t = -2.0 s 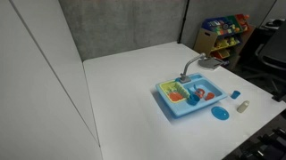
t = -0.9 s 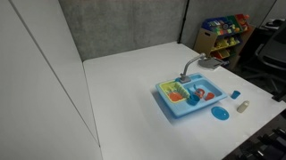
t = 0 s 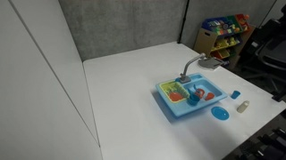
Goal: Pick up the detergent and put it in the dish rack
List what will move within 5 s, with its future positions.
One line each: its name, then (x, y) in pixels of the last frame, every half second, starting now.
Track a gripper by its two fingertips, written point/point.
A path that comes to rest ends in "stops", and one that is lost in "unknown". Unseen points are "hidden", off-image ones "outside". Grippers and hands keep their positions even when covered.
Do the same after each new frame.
gripper: (268, 50)/(250, 53) (272, 61)/(253, 61) (274, 76)/(254, 75) (271, 87)/(251, 86) (270, 92)/(250, 91) (270, 92)/(250, 91) (267, 93)/(247, 91) (259, 96)/(240, 93) (259, 101)/(240, 97) (261, 106)/(243, 102) (253, 108)/(246, 106)

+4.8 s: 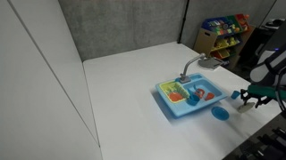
beige detergent bottle: (246, 108) (246, 107) (243, 100) (239, 94) (237, 87) (233, 86) (229, 84) (217, 78) (204, 74) (196, 75) (187, 77)
gripper: (256, 108)/(245, 105) (251, 106)/(245, 105) (247, 100)/(241, 99) (243, 93)/(237, 92) (241, 86)/(235, 85) (241, 86)/(235, 85) (235, 85)/(229, 84) (220, 76)/(215, 76) (206, 71)/(200, 71) (195, 70)/(190, 71) (188, 72)/(182, 72)

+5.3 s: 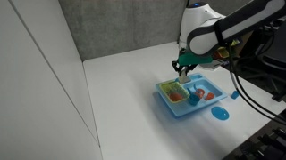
beige detergent bottle: (182, 77) (180, 79) (179, 82) (177, 84) (174, 88) (174, 91) (175, 92) stops
gripper: (186, 75)/(181, 75) (181, 79)/(176, 79) (181, 79)/(176, 79) (179, 83)/(174, 83) (177, 86)/(173, 85) (177, 89)/(173, 88) (178, 91)/(173, 90) (182, 91)/(169, 90) (180, 86)/(165, 85) (181, 78)/(166, 77) (186, 72)/(171, 74)

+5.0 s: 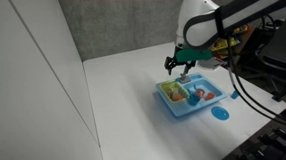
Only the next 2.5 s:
gripper: (186, 72)/(171, 74) (198, 66)/(182, 68) (217, 62)/(200, 65) (240, 54)/(223, 56) (264, 41)/(246, 45) outside/(268, 27)

